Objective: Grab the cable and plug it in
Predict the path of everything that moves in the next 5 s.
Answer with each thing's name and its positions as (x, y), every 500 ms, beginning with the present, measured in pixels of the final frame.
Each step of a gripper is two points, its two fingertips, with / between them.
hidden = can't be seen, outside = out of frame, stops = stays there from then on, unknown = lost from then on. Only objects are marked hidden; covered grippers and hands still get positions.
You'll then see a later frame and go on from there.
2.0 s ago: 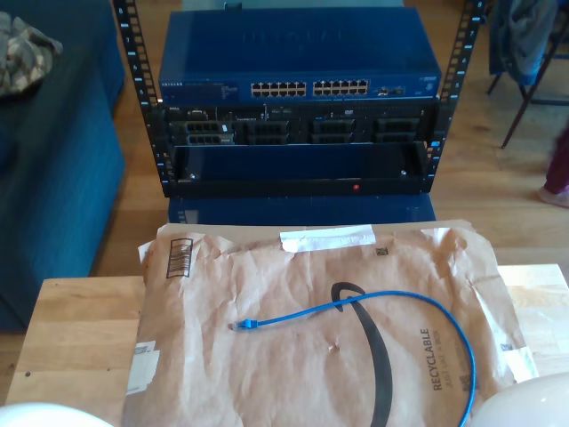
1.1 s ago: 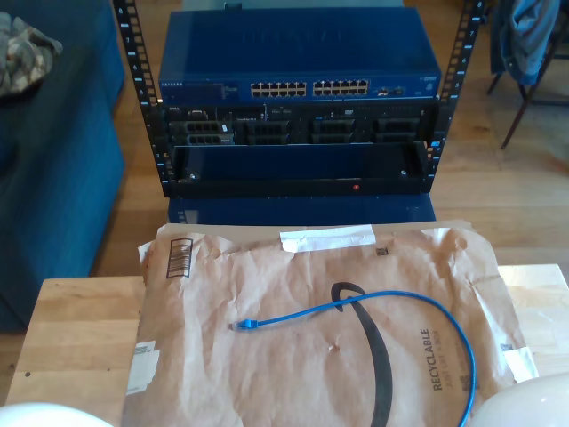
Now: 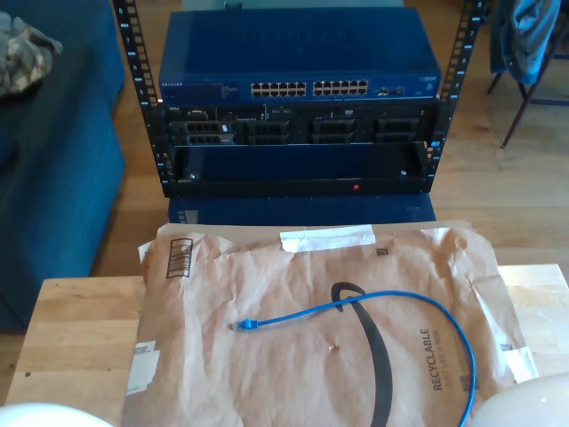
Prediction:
left gripper: outside outside outside outside outside outside outside (42, 350)/(20, 413) (79, 345)/(60, 403) (91, 345)/(72, 401) (92, 346)/(73, 403)
right gripper: outside outside outside outside outside outside (488, 269)/(510, 326) (376, 262)/(394, 318) (285, 279)/(303, 333) (265, 297)/(277, 349) (254, 313)/(263, 362)

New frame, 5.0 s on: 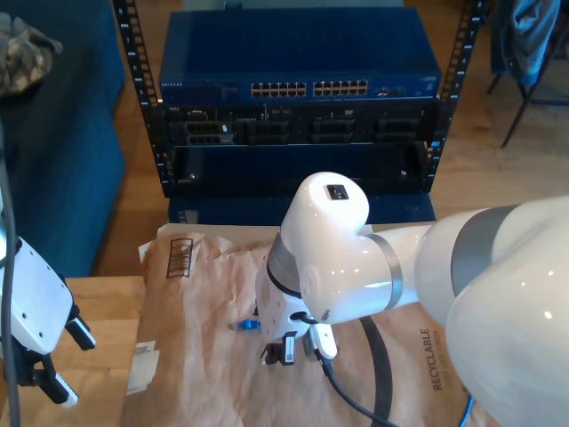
blue ethernet cable: (411, 294) (411, 294) (411, 294) (411, 294) (445, 298) (502, 305) (535, 311) (516, 292) (497, 275) (477, 260) (461, 238)
left gripper: (92, 346)/(73, 403) (92, 346)/(73, 403) (92, 346)/(73, 403) (92, 347)/(73, 403) (129, 307)/(113, 362) (193, 242)/(179, 294) (261, 151)/(251, 206) (314, 76)/(299, 139) (337, 45)/(321, 108) (339, 43)/(326, 101) (342, 43)/(331, 98)
right gripper: (254, 313)/(263, 362) (251, 309)/(259, 348) (252, 311)/(259, 344) (256, 316)/(260, 335) (296, 303)/(299, 313) (362, 276)/(365, 286) (410, 261)/(413, 270) (417, 217)/(417, 228) (412, 178)/(411, 191) (399, 142)/(397, 155) (390, 101)/(388, 116)

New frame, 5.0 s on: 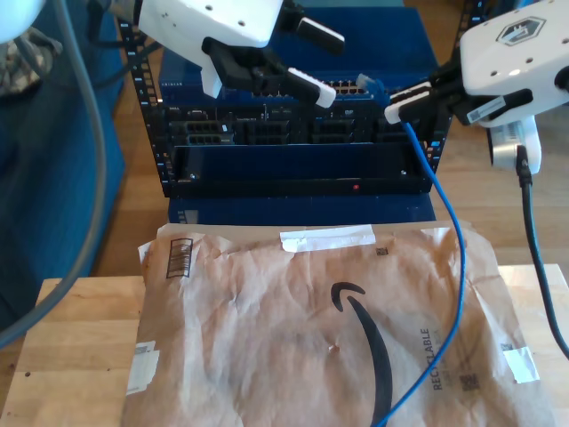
blue ethernet cable: (461, 238) (450, 233) (444, 233) (441, 235) (437, 237) (429, 239) (421, 238) (412, 227) (401, 219) (394, 221) (414, 213)
left gripper: (342, 43)/(331, 98) (345, 55)/(333, 108) (348, 60)/(338, 105) (346, 66)/(339, 100) (345, 72)/(340, 94) (344, 79)/(339, 98) (337, 82)/(332, 96) (306, 65)/(301, 72) (278, 51)/(273, 50) (265, 47)/(259, 38) (261, 30)/(253, 19)
right gripper: (390, 101)/(388, 116) (377, 89)/(374, 103) (369, 89)/(366, 103) (366, 90)/(364, 105) (364, 92)/(361, 106) (376, 64)/(370, 104) (382, 38)/(375, 101) (366, 17)/(358, 88) (350, 0)/(341, 81) (330, 0)/(323, 90) (310, 0)/(303, 73)

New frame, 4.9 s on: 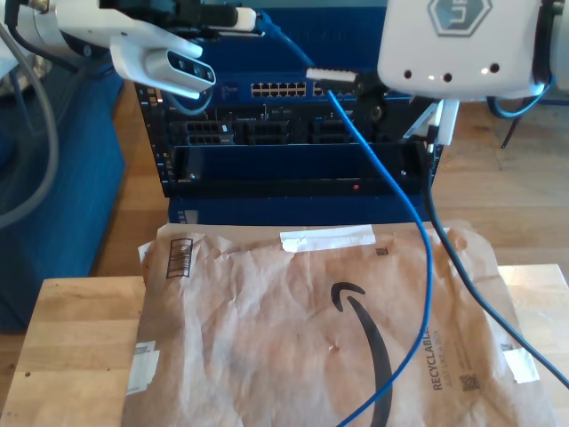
blue ethernet cable: (414, 213) (412, 212) (416, 206) (430, 201) (448, 199) (450, 204) (470, 222) (498, 265) (501, 278) (506, 290) (512, 300)
left gripper: (261, 31)/(253, 20) (261, 27)/(253, 14) (261, 25)/(253, 12) (262, 26)/(253, 11) (265, 27)/(254, 11) (245, 39)/(227, 19) (193, 102)/(180, 94) (98, 193)/(84, 227) outside outside outside
right gripper: (315, 0)/(308, 74) (292, 0)/(285, 72) (280, 0)/(272, 57) (275, 1)/(269, 43) (271, 3)/(267, 37) (282, 24)/(278, 51) (312, 61)/(307, 80) (377, 108)/(374, 124) (376, 131)/(375, 145) (377, 150)/(376, 164) (382, 162)/(380, 176)

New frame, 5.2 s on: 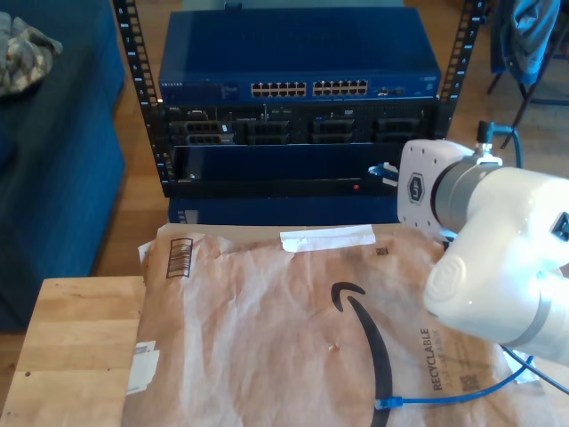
blue ethernet cable: (514, 302) (514, 294) (503, 290) (481, 262) (476, 272) (478, 288) (469, 283) (457, 265) (446, 246) (442, 235) (444, 230)
right gripper: (384, 165)/(382, 180) (388, 157)/(386, 172) (376, 162)/(374, 177) (350, 141)/(349, 157) (345, 155)/(344, 169) (351, 167)/(350, 182) (341, 165)/(340, 179) (336, 145)/(335, 158) (333, 121)/(333, 134) (344, 109)/(343, 120) (364, 104)/(362, 115)

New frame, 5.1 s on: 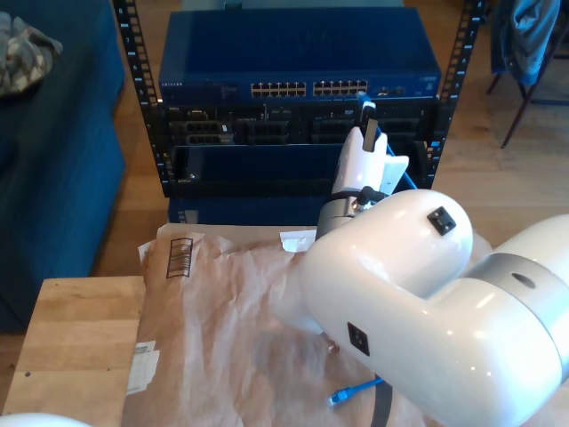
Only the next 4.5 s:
blue ethernet cable: (445, 230) (439, 221) (445, 218) (447, 216) (446, 215) (445, 214) (444, 214) stops
right gripper: (368, 103)/(366, 114) (366, 91)/(365, 101) (372, 94)/(370, 105) (373, 93)/(372, 104) (372, 91)/(371, 102) (371, 90)/(369, 100) (369, 89)/(367, 99) stops

